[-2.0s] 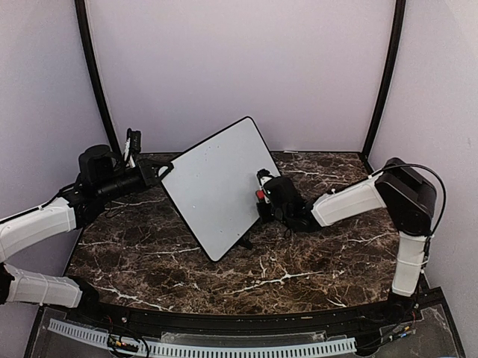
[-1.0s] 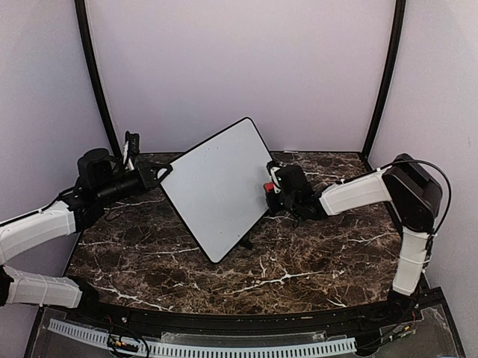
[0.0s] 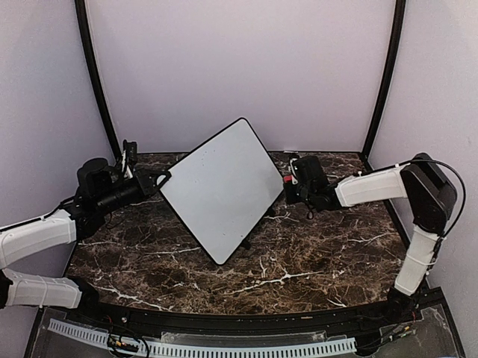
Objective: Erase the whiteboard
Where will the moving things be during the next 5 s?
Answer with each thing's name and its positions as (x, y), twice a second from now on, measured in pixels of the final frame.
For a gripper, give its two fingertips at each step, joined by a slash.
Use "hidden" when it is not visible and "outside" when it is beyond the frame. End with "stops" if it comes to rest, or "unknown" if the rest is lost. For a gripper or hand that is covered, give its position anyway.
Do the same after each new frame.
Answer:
red eraser: (288, 181) (289, 192) (288, 202) (279, 202) (272, 205) (287, 204) (281, 211) (277, 215) stops
robot's left gripper: (170, 174)/(170, 174) (168, 177)/(170, 174) (157, 164)/(163, 160) stops
robot's right gripper: (288, 187)/(293, 186) (294, 201)/(302, 200) (284, 209)/(294, 207) (271, 211)/(283, 209) (266, 213)/(277, 211) (280, 208)/(294, 207) (275, 218)/(289, 216) (268, 220)/(281, 218) (273, 197)/(287, 195) (271, 215)/(288, 208) (268, 216)/(286, 205)

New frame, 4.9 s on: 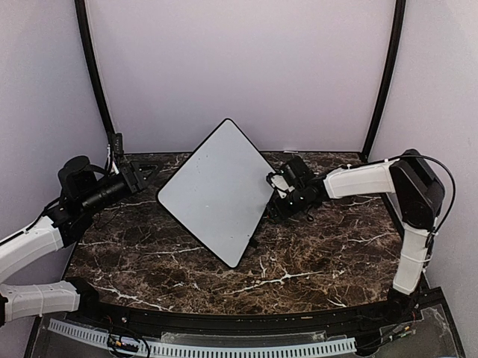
red eraser: (274, 215) (274, 215) (278, 214) (296, 209) (318, 204) (319, 202) (319, 202) (319, 202) (319, 202) (319, 202) hidden
robot's left gripper: (157, 167)/(163, 163) (157, 168)/(163, 164) (158, 168)/(164, 164) (158, 168)/(164, 164) (158, 168)/(164, 164) (167, 175)/(173, 170) (169, 169)/(176, 165) (166, 169)/(175, 165) (158, 177)/(177, 170) (153, 177)/(173, 173) (143, 179)/(164, 174)
robot's right gripper: (269, 215)/(287, 204) (269, 219)/(285, 208) (272, 218)/(285, 209) (294, 204)/(310, 198) (308, 199)/(328, 196) (299, 188)/(321, 185) (283, 183)/(304, 178) (266, 188)/(287, 181) (277, 186)/(304, 178) (293, 186)/(321, 179) (280, 217)/(298, 201)

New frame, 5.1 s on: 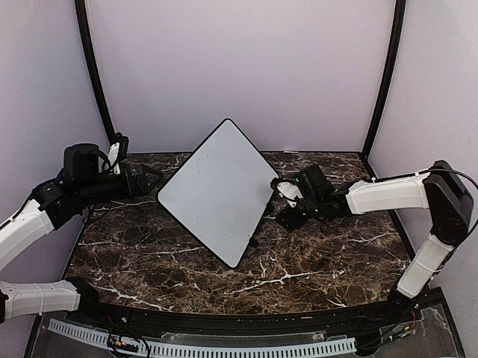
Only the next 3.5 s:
whiteboard with black frame: (222, 189) (222, 189) (222, 188) (225, 182) (230, 173) (235, 168) stops
robot's left gripper: (143, 180)/(163, 175) (140, 184)/(160, 178) (139, 186)/(160, 180) (125, 181)/(146, 172) (121, 182)/(142, 172) (120, 183)/(141, 173) (119, 184)/(141, 174) (119, 184)/(144, 180)
robot's right gripper: (278, 219)/(295, 202) (267, 217)/(276, 206) (267, 210)/(269, 208) (271, 214)/(273, 213) (261, 211)/(263, 210) (259, 211)/(267, 210) (255, 217)/(284, 210) (301, 181)/(334, 177)

